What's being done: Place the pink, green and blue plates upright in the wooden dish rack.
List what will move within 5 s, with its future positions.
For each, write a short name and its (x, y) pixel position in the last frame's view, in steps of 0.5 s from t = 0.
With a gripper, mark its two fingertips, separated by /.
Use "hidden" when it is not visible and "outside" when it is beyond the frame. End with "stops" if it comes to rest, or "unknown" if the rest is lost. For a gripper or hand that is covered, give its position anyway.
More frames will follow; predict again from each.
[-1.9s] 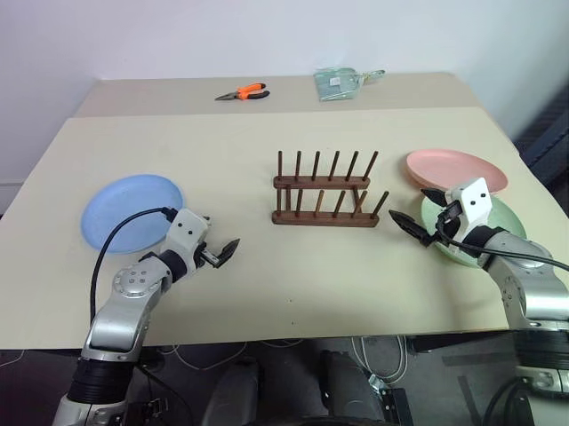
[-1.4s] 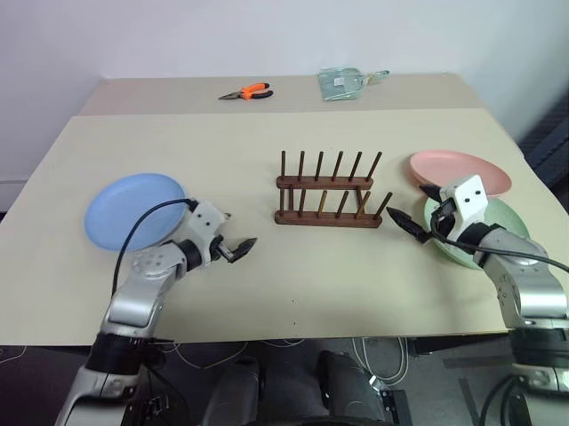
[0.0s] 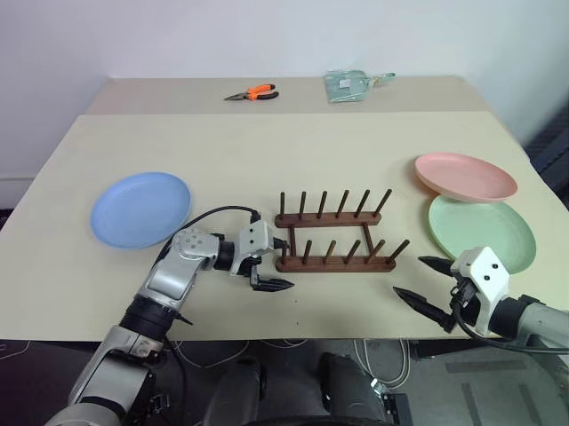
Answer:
wooden dish rack: (337, 235) (337, 235) (333, 203) (333, 194) stops
pink plate: (463, 177) (463, 177) (463, 177) (463, 177) (461, 171) (463, 77) (418, 116) (405, 163) stops
green plate: (479, 232) (479, 232) (479, 232) (479, 232) (477, 228) (477, 228) (484, 232) (485, 233) (479, 227) (493, 226) (503, 51)
left gripper: (290, 246)/(294, 285) (287, 272)/(289, 283) (287, 239)/(290, 245) (271, 220)/(274, 224) (286, 250)/(289, 256) (290, 251)/(293, 256) (291, 254)/(293, 259) (291, 256)/(293, 261) stops
right gripper: (393, 287)/(418, 257) (380, 279)/(387, 271) (374, 237)/(379, 233) (422, 211)/(446, 182) (460, 194)/(464, 186) (447, 122)/(454, 119) (413, 138)/(421, 137) (429, 150)/(449, 142) (426, 253)/(442, 238) (452, 244)/(457, 238) (510, 42)/(521, 43)

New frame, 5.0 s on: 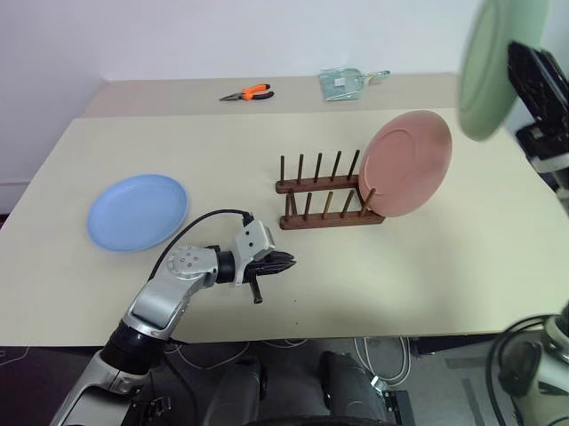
green plate: (503, 51) (356, 108) (346, 128) (341, 157) (345, 164) (346, 164) (339, 163) (339, 163) (339, 163) (342, 164) (350, 164)
blue plate: (138, 212) (138, 212) (138, 212) (138, 212) (138, 212) (150, 190) (233, 122) (235, 121) (268, 94) (295, 111) (294, 156)
left gripper: (294, 257)/(296, 262) (278, 245)/(281, 250) (278, 248)/(280, 253) (218, 199)/(245, 217) (116, 208)/(126, 221) (105, 200)/(110, 207) (181, 122)/(186, 130) (147, 77)/(153, 76) (154, 131)/(176, 135) (209, 207)/(237, 222) (233, 225)/(256, 244)
right gripper: (510, 42)/(521, 43) (359, 95)/(367, 95) (349, 107)/(357, 107) (365, 116)/(395, 96) (290, 200)/(304, 151) (268, 220)/(279, 166) (245, 201)/(247, 149) (252, 184)/(249, 162) (270, 139)/(274, 135) (284, 126)/(299, 124) (280, 152)/(306, 142)

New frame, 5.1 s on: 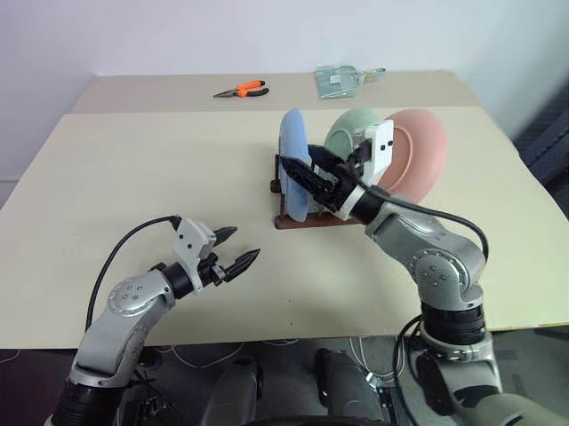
pink plate: (405, 164) (409, 164) (409, 164) (409, 164) (409, 164) (405, 164) (389, 165) stops
green plate: (352, 164) (365, 171) (365, 171) (354, 165) (356, 165) (365, 171) (358, 169) (358, 169) (358, 169) (345, 167) (342, 167)
left gripper: (237, 228)/(260, 248) (265, 226)/(285, 250) (288, 225)/(307, 252) (287, 230)/(307, 257) (289, 231)/(308, 258) (290, 233)/(309, 261) (291, 233)/(310, 261) (289, 234)/(307, 262) (284, 231)/(302, 258) (283, 233)/(300, 260) (259, 226)/(277, 251)
right gripper: (279, 157)/(308, 146) (409, 106)/(414, 99) (399, 201)/(402, 196) (377, 190)/(380, 185) (485, 144)/(488, 138) (437, 161)/(441, 155) (412, 163)/(415, 158) (443, 192)/(446, 188) (373, 214)/(376, 210) (360, 200)/(363, 193) (413, 218)/(416, 213)

